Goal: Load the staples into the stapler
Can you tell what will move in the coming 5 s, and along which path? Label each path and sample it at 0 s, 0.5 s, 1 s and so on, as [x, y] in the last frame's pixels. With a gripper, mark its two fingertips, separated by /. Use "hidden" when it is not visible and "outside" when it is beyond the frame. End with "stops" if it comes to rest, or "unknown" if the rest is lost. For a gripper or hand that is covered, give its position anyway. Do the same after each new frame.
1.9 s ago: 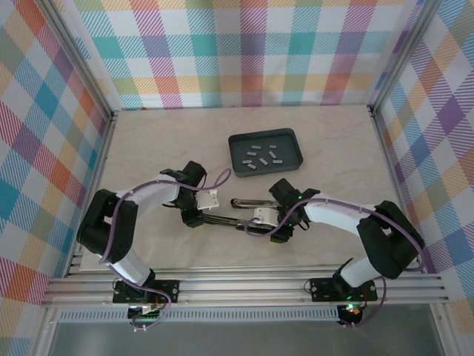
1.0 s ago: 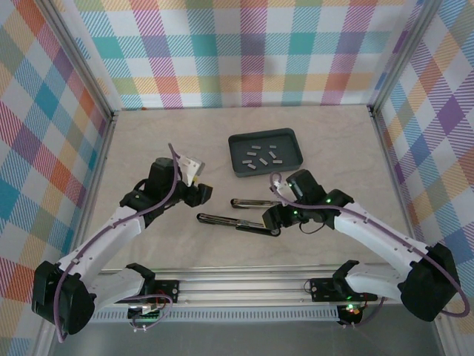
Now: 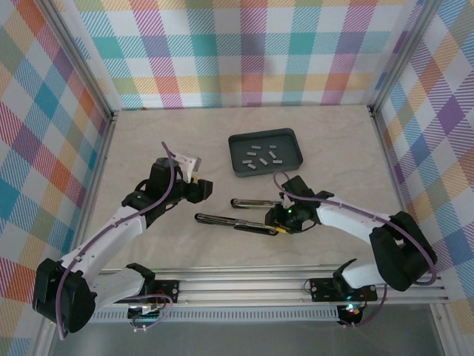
black stapler: [236, 224] [222, 222] [217, 222] stops
robot's left gripper: [196, 179]/[210, 184] [197, 177]/[211, 182] [201, 162]/[215, 166] [207, 151]/[221, 155] [211, 153]/[224, 156] [212, 154]/[224, 157] [212, 153]/[224, 156] [212, 154]/[225, 157] [212, 155]/[225, 158] [212, 155]/[225, 158] [212, 163]/[224, 166]
robot's right gripper: [266, 225]/[275, 228] [247, 221]/[256, 224] [259, 178]/[268, 177] [268, 153]/[275, 150] [271, 155]/[276, 152] [271, 155]/[276, 152] [270, 157]/[276, 154] [271, 157]/[276, 155] [272, 156]/[274, 155] [273, 149]/[275, 148] [277, 155]/[279, 154]

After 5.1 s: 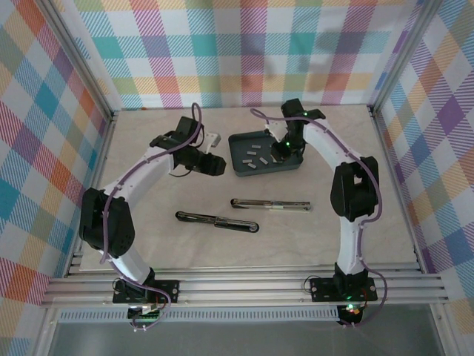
robot's left gripper: [211, 166]/[223, 169] [210, 185]/[221, 188] [204, 197]/[216, 197] [189, 199]/[201, 196] stops
robot's right gripper: [276, 157]/[278, 156] [282, 194]/[283, 192] [265, 208]/[265, 207] [252, 219]/[252, 218] [248, 222]/[248, 220] stops

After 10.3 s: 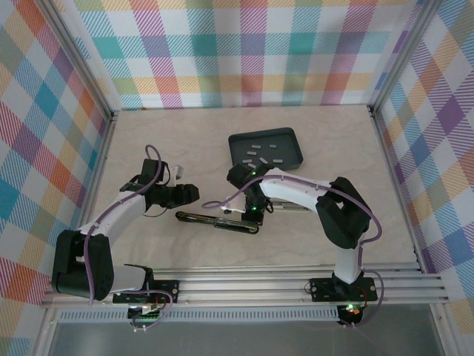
robot's right gripper: [249, 225]/[250, 223] [249, 225]/[249, 222] [248, 225]/[249, 222] [249, 226]/[249, 223] [248, 223]/[248, 221] [248, 225]/[249, 222] [249, 225]/[249, 222] [249, 225]/[249, 222] [249, 225]/[249, 221] [248, 225]/[248, 220] [246, 211]/[249, 205]

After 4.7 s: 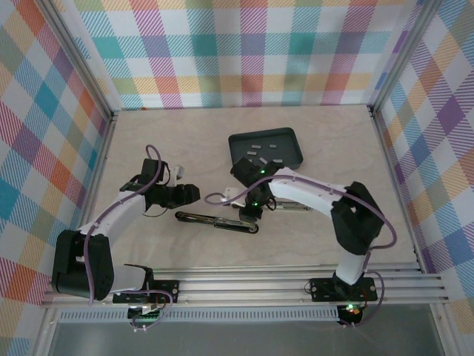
robot's left gripper: [187, 200]/[199, 196] [184, 193]/[195, 189] [181, 178]/[194, 174] [183, 169]/[195, 164] [185, 164]/[197, 160] [190, 166]/[202, 162] [194, 160]/[205, 157] stops
robot's right gripper: [245, 218]/[246, 213] [250, 210]/[253, 205] [258, 173]/[263, 169] [260, 160]/[265, 157] [261, 160]/[266, 157] [275, 159]/[278, 154] [278, 157]/[279, 150] [278, 159]/[278, 151] [276, 162]/[276, 155] [275, 165]/[275, 158] [275, 164]/[275, 160]

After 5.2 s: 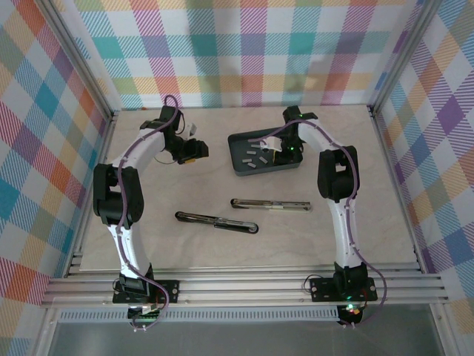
robot's left gripper: [194, 160]/[206, 157] [195, 160]/[207, 156] [194, 162]/[206, 159] [194, 164]/[206, 161] [194, 163]/[206, 159] [195, 163]/[207, 159] [195, 162]/[207, 159] [195, 162]/[207, 159] [199, 163]/[211, 160] [201, 177]/[213, 175] [206, 191]/[217, 190]
robot's right gripper: [275, 163]/[275, 159] [275, 156]/[275, 152] [278, 153]/[278, 147] [276, 160]/[277, 152] [275, 162]/[276, 154] [275, 162]/[275, 157] [275, 161]/[275, 158] [275, 153]/[275, 150] [280, 158]/[281, 155] [278, 196]/[278, 193] [275, 220]/[275, 217]

